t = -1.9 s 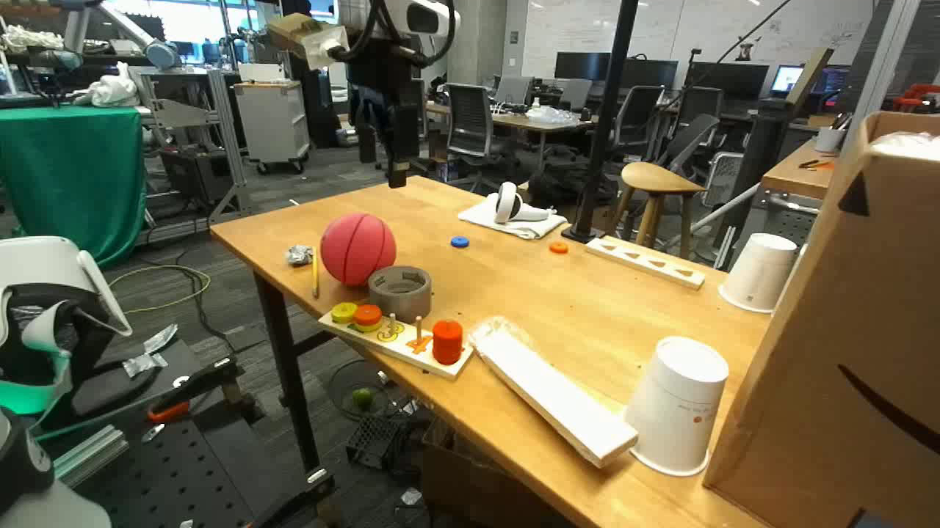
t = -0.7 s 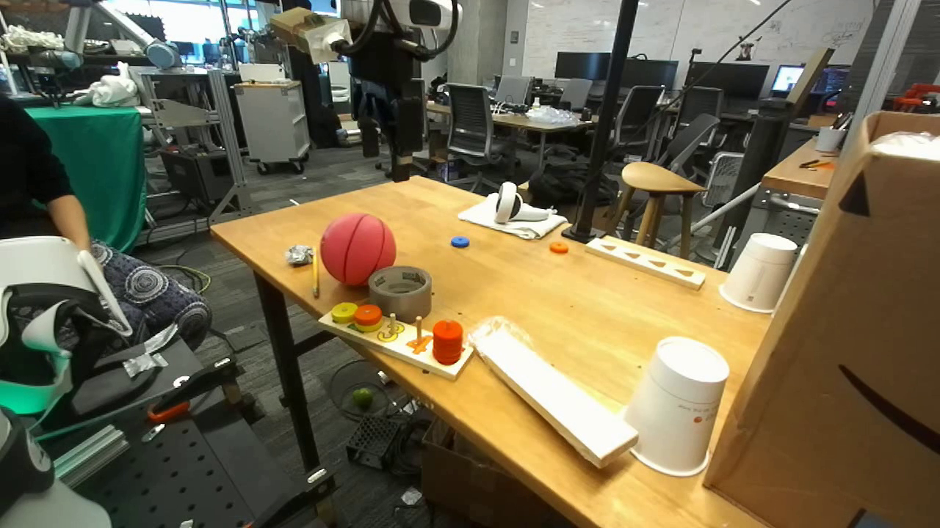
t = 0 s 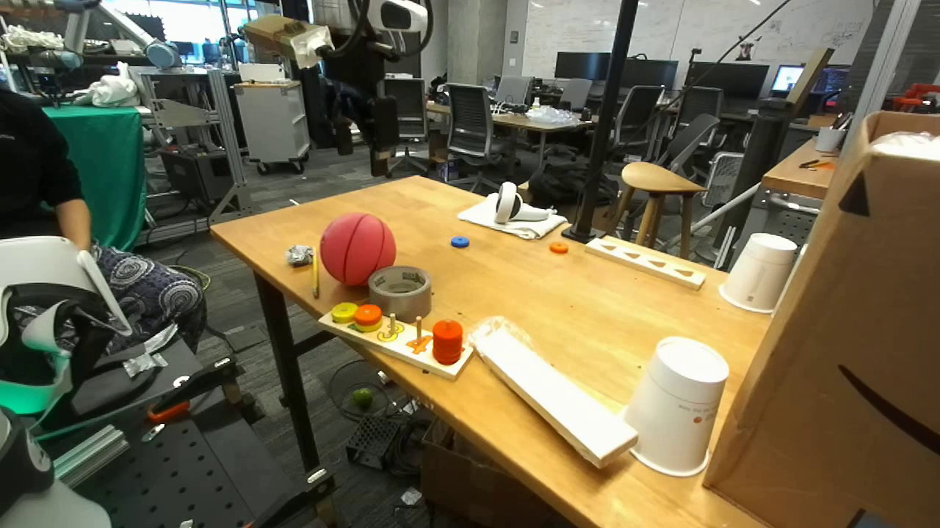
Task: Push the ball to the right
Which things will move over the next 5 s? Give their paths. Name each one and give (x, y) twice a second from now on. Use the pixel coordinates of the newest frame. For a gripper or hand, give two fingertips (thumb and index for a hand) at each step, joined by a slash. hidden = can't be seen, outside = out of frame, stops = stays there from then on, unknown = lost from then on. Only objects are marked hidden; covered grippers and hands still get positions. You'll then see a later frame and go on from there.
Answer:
pink basketball: (358, 249) (358, 249) (358, 249) (387, 249) (429, 246) (442, 243) (412, 241) (405, 242) (410, 244) (414, 246) (410, 239)
gray duct tape roll: (399, 293) (399, 293) (399, 293) (412, 297) (421, 299) stops
gripper: (381, 175)/(349, 156) (314, 181)/(277, 164) (292, 228)/(245, 210) (328, 257)/(275, 245) (414, 178)/(362, 181) (388, 185)/(340, 186) (356, 194)/(314, 181) (337, 216)/(291, 196) (397, 255)/(343, 243) (440, 214)/(390, 215) (459, 163)/(410, 176)

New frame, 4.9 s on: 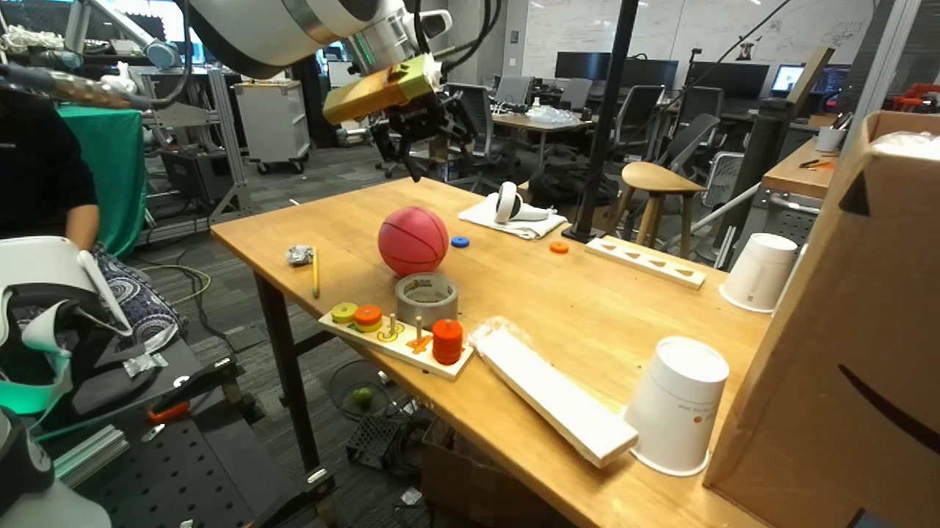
pink basketball: (413, 242) (401, 231) (380, 217) (380, 228) (380, 239) (465, 249) (549, 253) (581, 261) (576, 274) (567, 286) (512, 272)
human hand on the right: outside outside outside outside outside (94, 186)/(107, 194) outside outside outside outside (2, 44)/(3, 27)
gripper: (469, 164)/(419, 178) (384, 179)/(340, 175) (321, 182)/(278, 166) (292, 177)/(246, 162) (344, 239)/(301, 224) (449, 163)/(399, 170) (439, 140)/(394, 159) (394, 200)/(354, 210) (392, 220)/(352, 227) (461, 202)/(421, 211) (508, 199)/(465, 213)

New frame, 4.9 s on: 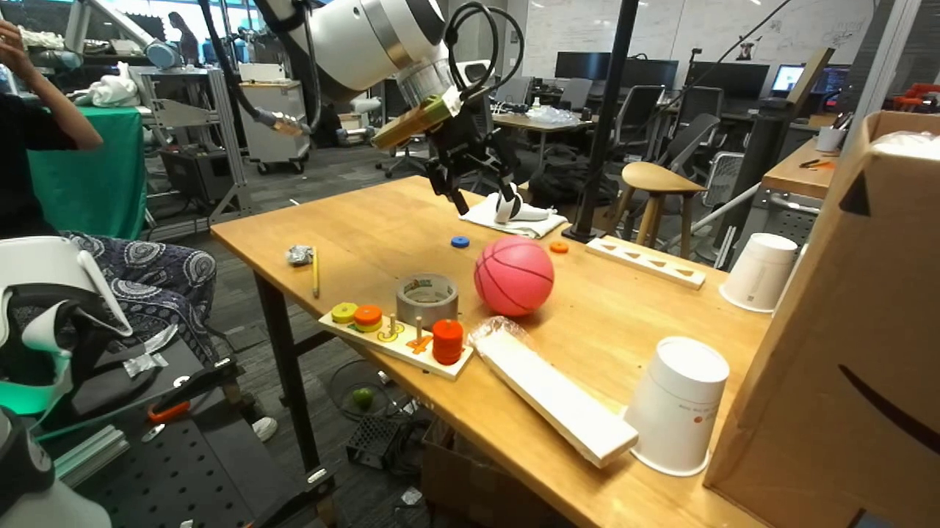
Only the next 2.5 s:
pink basketball: (514, 276) (496, 247) (523, 232) (549, 237) (598, 259) (649, 281)
human hand on the right: (2, 40)/(3, 22) (2, 74)/(2, 56) outside (9, 94)/(26, 82) (56, 157)/(71, 152) (107, 224)/(120, 227)
human hand on the left: outside (6, 163)/(40, 161) (15, 167)/(54, 173) (5, 191)/(35, 190) outside outside
gripper: (510, 199)/(467, 213) (499, 201)/(457, 214) (452, 198)/(411, 206) (457, 215)/(418, 218) (494, 232)/(456, 226) (649, 229)/(592, 239)

